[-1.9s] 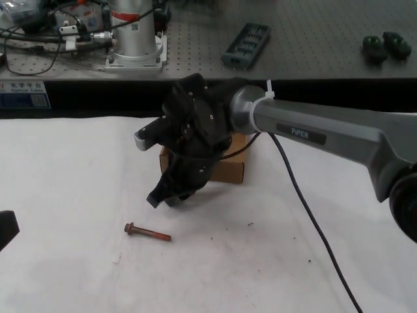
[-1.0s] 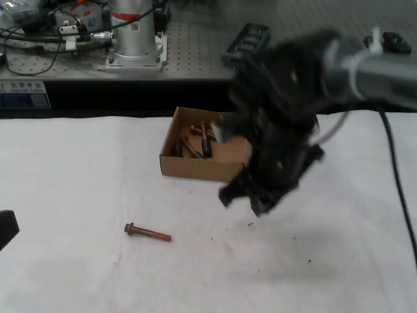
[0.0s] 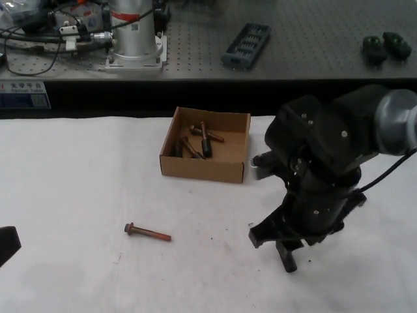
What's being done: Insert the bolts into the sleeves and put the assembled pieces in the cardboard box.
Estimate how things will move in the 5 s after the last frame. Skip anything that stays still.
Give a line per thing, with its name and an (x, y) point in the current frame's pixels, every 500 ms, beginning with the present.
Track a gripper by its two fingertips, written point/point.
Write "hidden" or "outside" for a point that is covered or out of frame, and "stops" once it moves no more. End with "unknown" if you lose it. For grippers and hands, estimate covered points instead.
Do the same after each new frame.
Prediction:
rusty flanged bolt: (147, 232) (147, 232) (147, 232) (147, 232) (137, 235) (125, 239) (112, 255) (105, 277) stops
robot's left gripper: outside outside/(2, 246) outside/(14, 252) outside/(16, 254) outside/(14, 262) outside outside outside outside/(19, 195) (58, 211)/(87, 204) (87, 270)/(113, 262)
robot's right gripper: (283, 252)/(306, 246) (218, 230)/(234, 216) (167, 225)/(180, 210) (144, 239)/(154, 227) (162, 232)/(165, 230) (144, 212)/(148, 211) (97, 258)/(102, 258) (117, 266)/(141, 262) (229, 200)/(251, 192) (318, 236)/(340, 230) (315, 230)/(337, 225)

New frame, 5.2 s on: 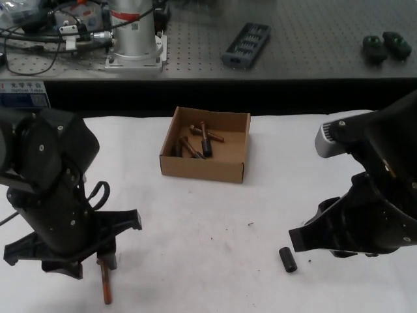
rusty flanged bolt: (106, 278) (106, 278) (110, 270) (114, 262) (117, 269) (119, 273) (122, 270) (130, 230) (117, 129) (95, 156) (77, 176)
black cylindrical sleeve: (287, 260) (287, 260) (287, 260) (287, 260) (287, 260) (287, 260) (287, 260) (287, 260) (287, 260) (283, 260) (279, 261)
robot's left gripper: (84, 272)/(111, 264) (98, 292)/(123, 283) (112, 282)/(118, 280) (120, 254)/(126, 252) (114, 271)/(120, 269) (104, 268)/(129, 260) (108, 277)/(128, 271) (135, 250)/(141, 249) (100, 111)/(105, 108) (34, 107)/(36, 104) (76, 177)/(80, 176)
robot's right gripper: (314, 229)/(336, 224) (314, 229)/(336, 224) (314, 229)/(335, 225) (310, 237)/(331, 232) (310, 237)/(331, 232) (308, 234)/(329, 230) (307, 232)/(328, 228) (310, 238)/(331, 232) (298, 273)/(317, 266) (292, 254)/(310, 246) (288, 250)/(306, 243)

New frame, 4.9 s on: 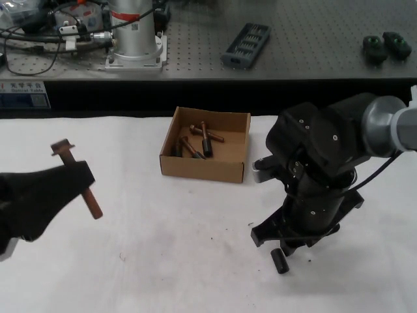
rusty flanged bolt: (77, 179) (76, 166) (76, 166) (76, 166) (96, 163) (128, 159) (160, 155) (176, 166) (192, 177) (201, 183) (206, 191)
black cylindrical sleeve: (280, 261) (278, 261) (278, 261) (278, 261) (270, 255) (259, 244) (247, 233) (238, 235) (229, 237) (222, 228) (209, 243)
robot's left gripper: (66, 164)/(70, 163) (75, 163)/(79, 162) (75, 163)/(79, 162) (75, 163)/(79, 162) (75, 164)/(79, 163) (112, 117)/(115, 115) (159, 149)/(161, 149) (181, 164)/(184, 166) (200, 183)/(203, 186) (203, 184)/(205, 186) (208, 192)/(211, 195)
robot's right gripper: (289, 249)/(307, 243) (285, 256)/(302, 251) (268, 243)/(283, 239) (267, 246)/(283, 243) (270, 268)/(283, 265) (253, 250)/(259, 247) (241, 238)/(244, 233) (226, 239)/(229, 235) (223, 241)/(225, 236) (219, 232)/(221, 228) (205, 248)/(207, 243)

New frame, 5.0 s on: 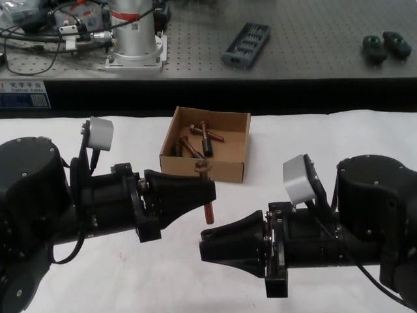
rusty flanged bolt: (206, 191) (207, 194) (207, 197) (206, 200) (205, 203) (206, 215) (206, 227) (207, 210) (207, 175) (208, 139) (213, 128)
black cylindrical sleeve: (209, 243) (210, 241) (209, 236) (208, 231) (208, 226) (207, 226) (207, 227) (207, 205) (207, 169) (208, 133) (213, 123)
robot's left gripper: (208, 192)/(211, 195) (209, 195)/(211, 197) (210, 197)/(212, 199) (206, 205)/(208, 207) (207, 205)/(209, 207) (190, 193)/(208, 206) (203, 180)/(215, 189) (212, 191)/(217, 198) (146, 132)/(149, 138) (145, 186)/(145, 187) (103, 226)/(103, 226)
robot's right gripper: (205, 248)/(207, 243) (206, 244)/(209, 239) (207, 241)/(210, 236) (204, 235)/(207, 231) (203, 225)/(205, 221) (202, 225)/(205, 220) (201, 223)/(202, 219) (211, 212)/(213, 208) (213, 146)/(217, 144) (207, 129)/(211, 128) (204, 124)/(208, 124)

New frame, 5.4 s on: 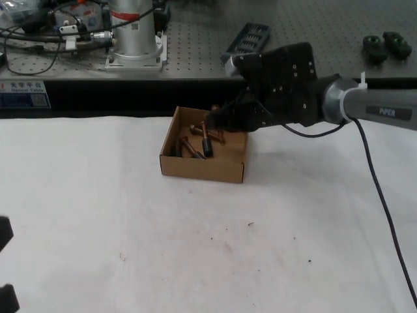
rusty flanged bolt: (218, 124) (228, 137) (232, 145) (228, 144) (224, 143) stops
black cylindrical sleeve: (218, 119) (226, 138) (229, 148) (225, 148) (222, 147) stops
robot's left gripper: outside (10, 245)/(11, 245) outside outside outside outside/(0, 259) stops
robot's right gripper: (214, 118)/(219, 117) (215, 120)/(234, 120) (236, 90)/(239, 89) (337, 100)/(340, 99) (384, 206)/(387, 205) (378, 239)/(380, 237) (371, 280)/(374, 279) (371, 293)/(373, 292) stops

